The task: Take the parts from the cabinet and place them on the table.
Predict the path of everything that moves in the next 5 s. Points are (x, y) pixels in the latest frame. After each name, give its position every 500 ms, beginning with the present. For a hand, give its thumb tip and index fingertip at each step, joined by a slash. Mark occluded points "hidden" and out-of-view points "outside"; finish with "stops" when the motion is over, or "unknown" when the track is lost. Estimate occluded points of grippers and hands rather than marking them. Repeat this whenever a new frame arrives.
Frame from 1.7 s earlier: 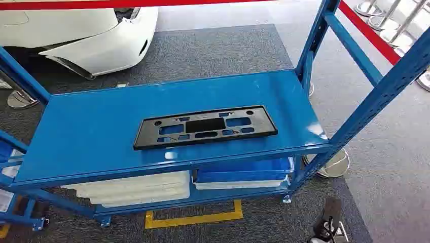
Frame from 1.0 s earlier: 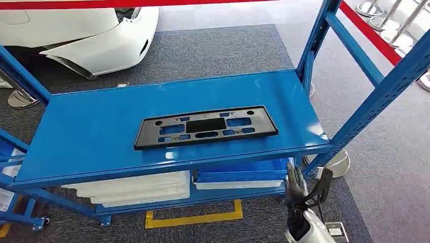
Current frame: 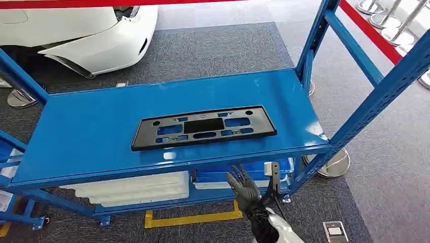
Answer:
right robot hand: (229, 175)/(239, 165) (215, 179)/(222, 171) (209, 186)/(212, 185) (215, 192)/(211, 201) (211, 189)/(208, 200) (200, 183)/(195, 192) (179, 188)/(171, 191) (166, 181)/(159, 178) (178, 158)/(192, 130) (209, 152)/(214, 124) (239, 154)/(232, 128)

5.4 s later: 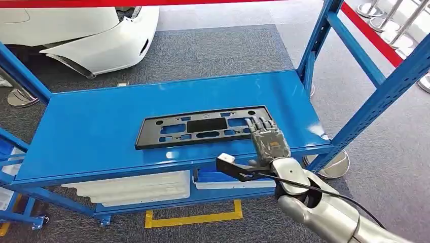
black license plate holder: (206, 127) (206, 127) (206, 127) (206, 127) (206, 127) (206, 127) (206, 127) (209, 125) (212, 122) (216, 119) (222, 94)
right robot hand: (250, 162)/(247, 119) (253, 159)/(251, 117) (255, 158)/(251, 118) (258, 157)/(250, 119) (262, 150)/(254, 112) (262, 144)/(254, 107) (255, 143)/(245, 108) (252, 141)/(243, 111) (252, 138)/(243, 115) (251, 136)/(244, 118) (257, 109)/(250, 90)

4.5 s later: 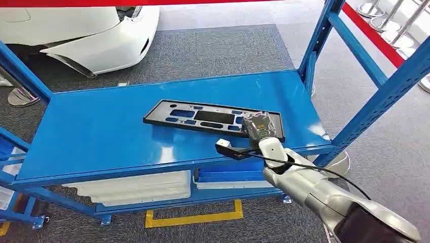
black license plate holder: (216, 119) (222, 94) (221, 77) (209, 71) (202, 69) (202, 66) (198, 68) (205, 69) stops
right robot hand: (251, 136)/(244, 118) (257, 109)/(250, 90) (259, 91)/(250, 71) (254, 86)/(243, 66) (251, 85)/(239, 64) (253, 85)/(243, 64) (249, 84)/(239, 64) (256, 86)/(245, 66) (256, 84)/(246, 64) stops

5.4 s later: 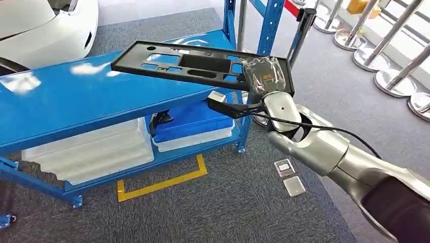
black license plate holder: (205, 66) (206, 66) (209, 67) (215, 68) (207, 67) (215, 68) (202, 65) (221, 60) (206, 60) (201, 47) (201, 41)
right robot hand: (253, 82)/(243, 62) (255, 83)/(244, 63) (258, 84)/(248, 64) (263, 85)/(253, 65) (257, 84)/(246, 64) (264, 85)/(253, 66) (252, 83)/(241, 63) (270, 83)/(260, 62) (257, 80)/(246, 60) (257, 69)/(246, 48) (258, 63)/(247, 42)

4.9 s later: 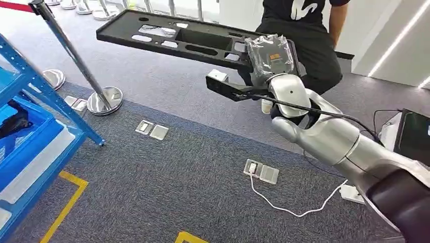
black license plate holder: (200, 42) (204, 40) (196, 39) (193, 38) (191, 37) (191, 33) (192, 35) (198, 35) (194, 27) (198, 29) (192, 27)
right robot hand: (257, 63)/(246, 42) (262, 63)/(252, 42) (254, 60)/(243, 40) (253, 60)/(242, 39) (251, 59)/(241, 38) (254, 57)/(243, 36) (254, 58)/(243, 37) (258, 57)/(248, 37) (258, 51)/(247, 30) (260, 52)/(250, 31) (255, 51)/(244, 30)

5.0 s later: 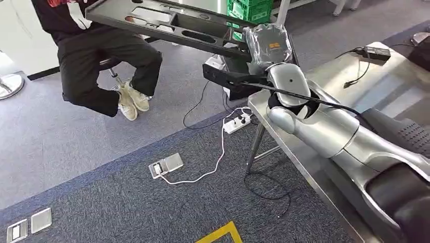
black license plate holder: (192, 27) (191, 26) (201, 27) (202, 33) (211, 34) (204, 35) (201, 35) (200, 35) (203, 33) (219, 34) (242, 37)
right robot hand: (255, 51)/(244, 30) (255, 50)/(244, 30) (261, 50)/(251, 30) (259, 52)/(249, 32) (268, 54)/(258, 34) (261, 54)/(251, 35) (258, 53)/(248, 34) (257, 54)/(247, 36) (257, 53)/(248, 35) (264, 53)/(257, 35) (277, 53)/(272, 37)

